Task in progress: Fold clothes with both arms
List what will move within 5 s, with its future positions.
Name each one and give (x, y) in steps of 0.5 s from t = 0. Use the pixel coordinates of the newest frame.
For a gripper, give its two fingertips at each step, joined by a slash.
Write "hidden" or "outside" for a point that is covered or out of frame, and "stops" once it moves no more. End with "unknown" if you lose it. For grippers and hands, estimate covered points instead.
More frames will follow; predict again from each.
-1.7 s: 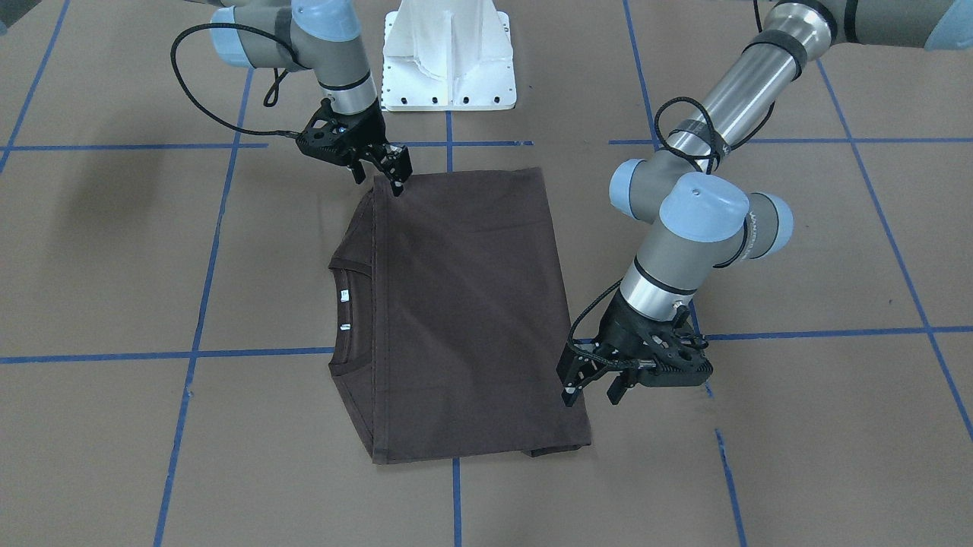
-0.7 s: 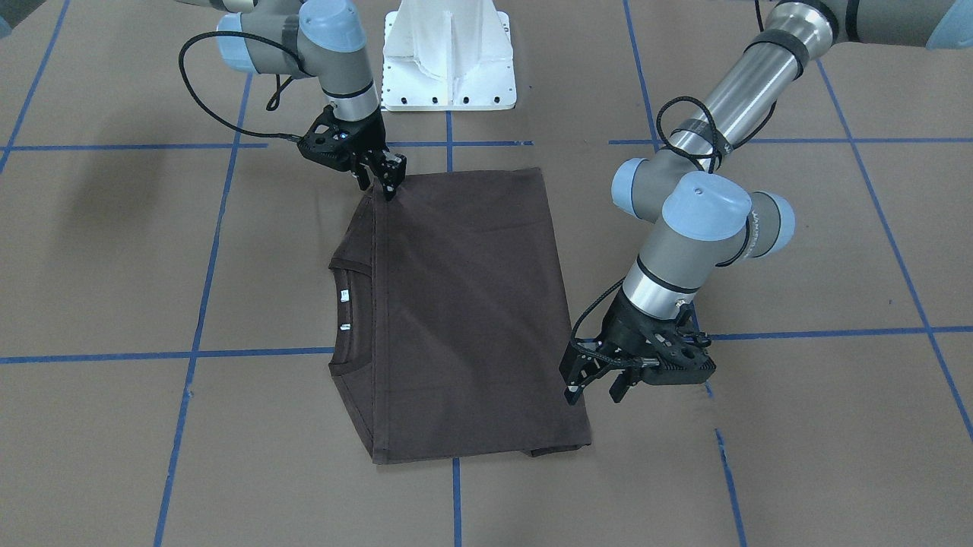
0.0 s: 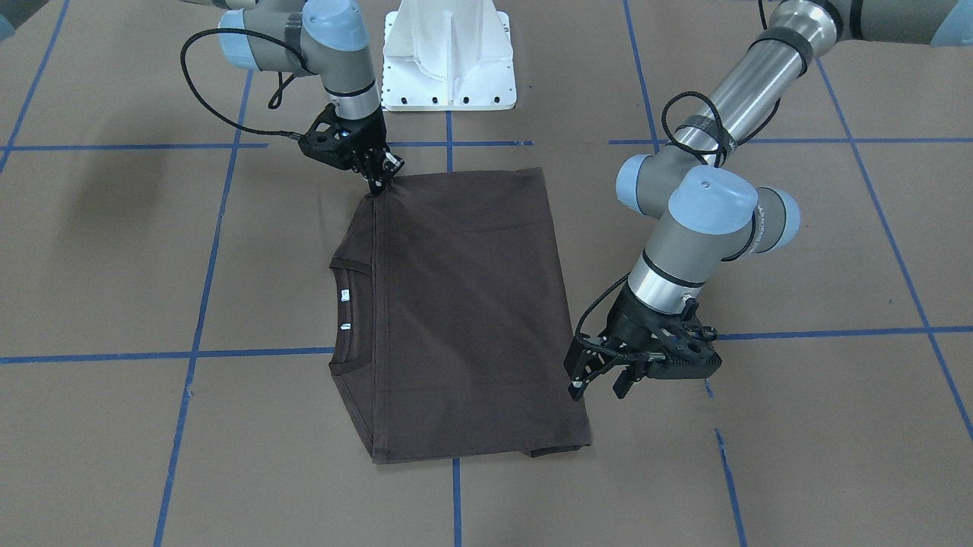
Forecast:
dark brown t-shirt: (456, 319) (456, 315) (455, 310) (455, 307) (455, 305) (455, 305) (451, 291) (447, 275) (447, 277) (447, 282) (450, 297)
robot's left gripper: (617, 394)/(576, 396) (622, 386)/(582, 388) (595, 312)/(561, 314) (549, 195)/(519, 200) (548, 172)/(523, 178) (540, 174)/(529, 176) (531, 163)/(531, 163) (523, 106)/(523, 106) (524, 151)/(524, 151) (543, 218)/(542, 218) (563, 319)/(562, 319)
robot's right gripper: (378, 193)/(377, 193) (382, 187)/(382, 187) (380, 175)/(379, 175) (376, 167)/(376, 167) (377, 166)/(376, 166) (376, 166)/(376, 166) (377, 159)/(377, 158) (374, 118)/(373, 118) (359, 157)/(359, 157) (357, 219)/(357, 219) (364, 312)/(362, 312)

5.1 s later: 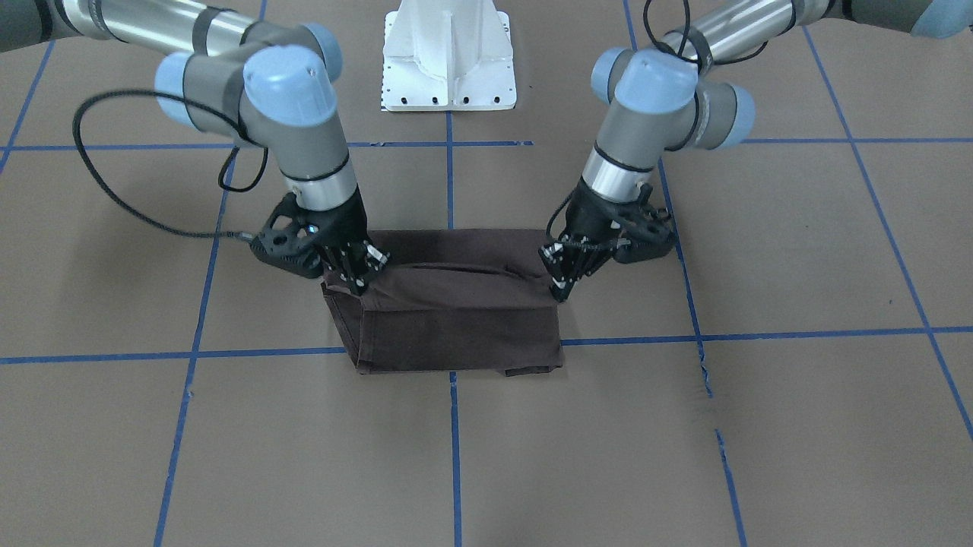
robot's left gripper: (570, 345)/(566, 346) (619, 400)/(593, 406) (724, 365)/(696, 361) outside/(941, 334) outside outside outside outside stops
robot's right gripper: (369, 341)/(366, 340) (351, 431)/(306, 413) (239, 425)/(183, 410) outside outside outside outside outside outside outside outside

